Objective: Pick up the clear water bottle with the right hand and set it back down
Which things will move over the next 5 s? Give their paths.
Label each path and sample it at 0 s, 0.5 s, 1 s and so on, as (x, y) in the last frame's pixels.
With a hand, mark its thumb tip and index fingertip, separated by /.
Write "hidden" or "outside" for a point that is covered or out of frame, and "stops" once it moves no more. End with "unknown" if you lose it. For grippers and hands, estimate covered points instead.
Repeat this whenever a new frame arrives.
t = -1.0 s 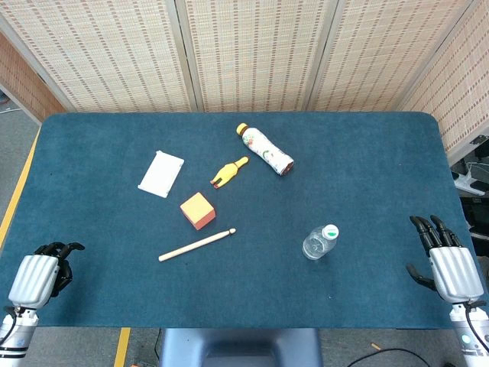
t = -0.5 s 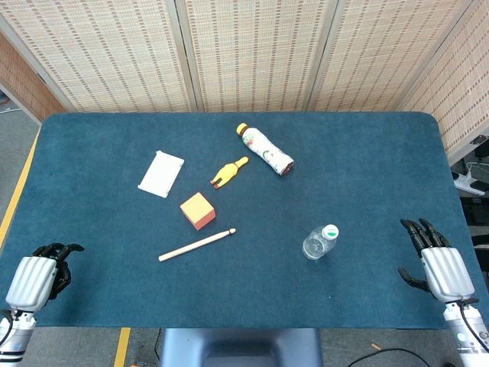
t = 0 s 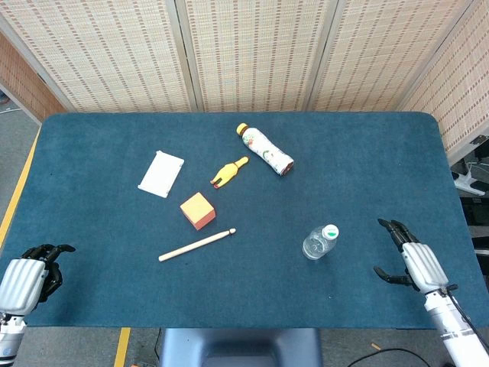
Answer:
clear water bottle: (319, 242) (319, 242) (319, 242) (321, 242) (338, 229) (348, 222) (349, 222) (357, 217) (361, 217) (352, 223) (351, 220)
right hand: (374, 268)/(378, 219) (350, 266)/(350, 219) (327, 264)/(324, 218) (319, 256)/(317, 225) (337, 242)/(332, 214) (352, 235)/(344, 205) (346, 234)/(341, 208) (349, 228)/(348, 203) (363, 229)/(359, 200) (347, 234)/(345, 209) (343, 230)/(345, 206)

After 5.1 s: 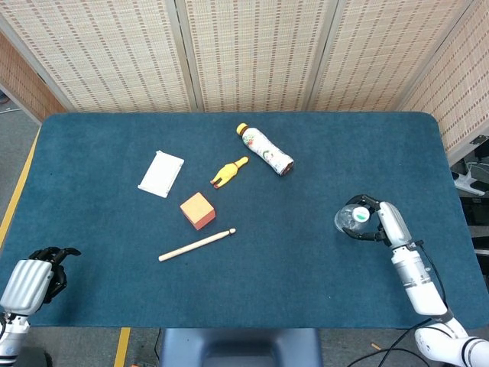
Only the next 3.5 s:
clear water bottle: (351, 219) (351, 220) (351, 220) (344, 221) (335, 222) (322, 221) (312, 224) (311, 231)
right hand: (343, 229)/(345, 205) (343, 230)/(345, 206) (343, 230)/(345, 206) (337, 233)/(338, 208) (328, 233)/(329, 209) (318, 232)/(319, 206) (325, 236)/(328, 194) (335, 237)/(338, 187)

